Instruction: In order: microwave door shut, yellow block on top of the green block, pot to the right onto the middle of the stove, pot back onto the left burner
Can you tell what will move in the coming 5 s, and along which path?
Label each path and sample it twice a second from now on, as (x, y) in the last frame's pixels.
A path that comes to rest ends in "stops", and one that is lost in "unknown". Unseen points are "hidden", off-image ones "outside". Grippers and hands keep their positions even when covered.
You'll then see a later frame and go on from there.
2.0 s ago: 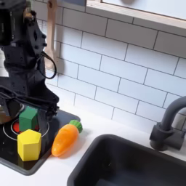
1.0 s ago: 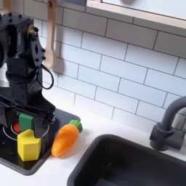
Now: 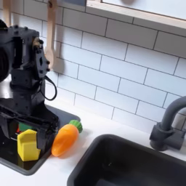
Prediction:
gripper: (28, 135) (34, 129) (34, 129) (29, 134) (30, 133) (31, 134) (28, 143) (27, 145) (31, 140) (31, 141) (28, 142)

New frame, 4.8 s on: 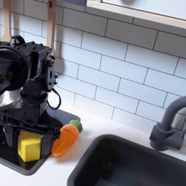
yellow pentagonal block: (30, 146) (31, 146) (32, 147) (33, 147) (33, 146) (34, 146) (33, 140) (29, 122) (23, 109) (20, 96) (17, 97)
gripper: (29, 142) (28, 142) (30, 142) (33, 145) (34, 143) (34, 142) (29, 133) (27, 117) (18, 101) (16, 91) (14, 93)

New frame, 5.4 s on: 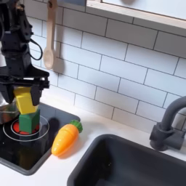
yellow pentagonal block: (26, 100) (28, 105) (30, 106) (32, 105) (34, 104) (32, 104) (28, 104) (25, 105) stops
gripper: (23, 96) (26, 99) (28, 100) (34, 98) (33, 100) (31, 100) (25, 94) (23, 94) (25, 90) (29, 83) (29, 72)

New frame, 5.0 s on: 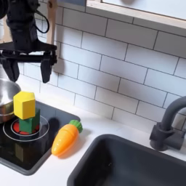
yellow pentagonal block: (24, 105) (24, 105) (24, 105) (24, 105) (24, 105) (24, 105) (24, 105) (25, 105) (28, 106) (33, 109) (47, 144)
green block: (29, 120) (29, 120) (29, 120) (29, 120) (29, 120) (29, 120) (29, 120) (29, 120) (30, 120) (34, 121) (36, 121)
steel pot: (8, 101) (8, 101) (8, 101) (8, 101) (8, 101) (8, 101) (8, 101) (8, 99) (10, 93) (17, 96) (20, 100)
orange toy carrot: (67, 139) (67, 139) (67, 139) (67, 139) (67, 139) (67, 139) (67, 139) (67, 139) (67, 139) (67, 139) (81, 139)
gripper: (29, 72) (12, 67) outside outside outside outside outside outside outside outside outside

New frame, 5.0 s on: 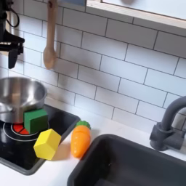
steel pot: (20, 100) (20, 99) (20, 100) (20, 100) (20, 100) (20, 100) (19, 101) (18, 101) (16, 102) (13, 102) (13, 102)
orange toy carrot: (81, 139) (73, 138) stops
gripper: outside outside (12, 71) (10, 76) (12, 84) (12, 91) (9, 101) (7, 97) outside outside outside

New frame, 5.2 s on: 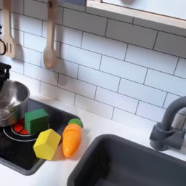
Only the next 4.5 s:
gripper: outside outside outside outside (8, 79) (7, 81) (8, 80) (7, 87) (12, 72) (12, 71)

